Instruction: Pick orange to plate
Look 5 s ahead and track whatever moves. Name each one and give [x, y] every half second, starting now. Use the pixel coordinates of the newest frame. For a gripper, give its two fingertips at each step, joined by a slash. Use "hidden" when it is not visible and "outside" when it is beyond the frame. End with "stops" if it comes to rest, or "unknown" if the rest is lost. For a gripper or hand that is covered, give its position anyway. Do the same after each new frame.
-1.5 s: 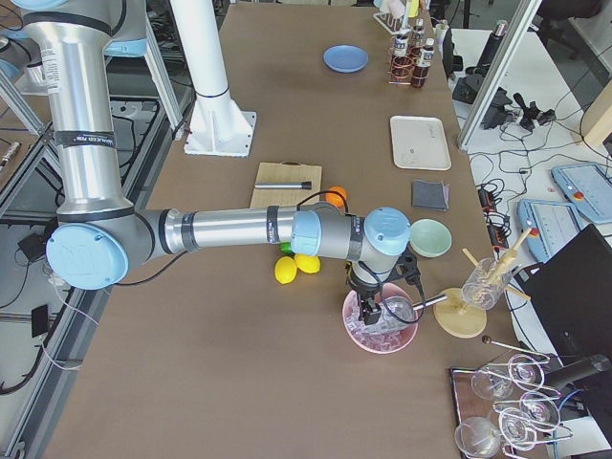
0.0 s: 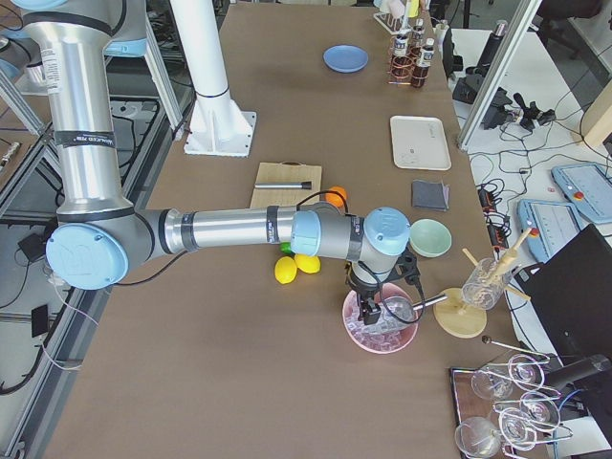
robot's left gripper: outside outside outside outside outside outside/[341, 4] [346, 23]/[344, 30] [340, 42]/[338, 49] [340, 45]/[339, 52] [341, 48]/[340, 53] [341, 51]/[341, 53]

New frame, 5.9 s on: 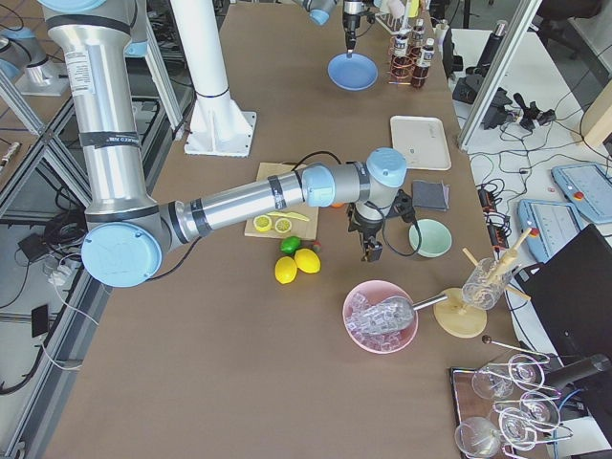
blue plate: [353, 72] [336, 106] [325, 129] [324, 134] stops
orange fruit: [336, 197] [336, 197] [336, 197] [336, 197] [336, 195] [338, 192] [335, 175] [330, 149] [325, 134] stops
robot's left gripper: [346, 60]/[346, 60] [331, 96]/[331, 96] [319, 119]/[319, 120] [317, 123]/[318, 124] [317, 120]/[320, 126] [317, 118]/[321, 125] [322, 113]/[325, 120] [335, 92]/[337, 99] [338, 86]/[340, 93] stops
robot's right gripper: [352, 232]/[364, 259] [354, 196]/[363, 220] [346, 181]/[353, 201] [339, 180]/[346, 199] [334, 185]/[341, 204] [335, 188]/[340, 204] [341, 155]/[346, 169] [332, 124]/[334, 137] [324, 127]/[327, 139] [323, 130]/[326, 142] [328, 122]/[331, 138]

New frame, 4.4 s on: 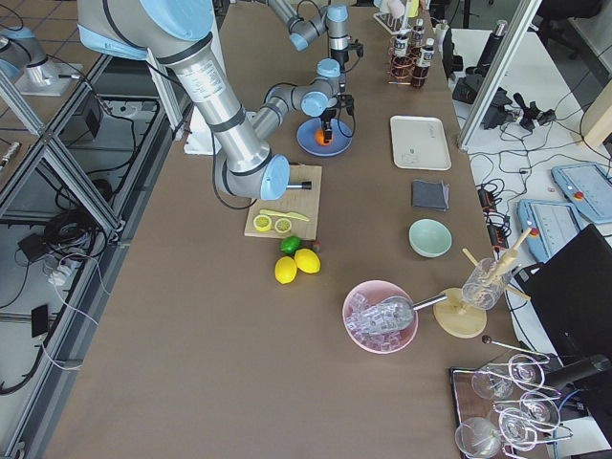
robot's left gripper: [338, 86]/[340, 93] [339, 86]/[340, 93] [355, 59]/[357, 66] [359, 16]/[358, 23] outside/[347, 1] outside outside outside stops
robot's right gripper: [323, 130]/[326, 142] [325, 125]/[328, 140] [345, 127]/[348, 145] [368, 182]/[376, 204] [368, 262]/[381, 291] [356, 291]/[370, 323] [352, 295]/[365, 328] [350, 297]/[362, 330] stops

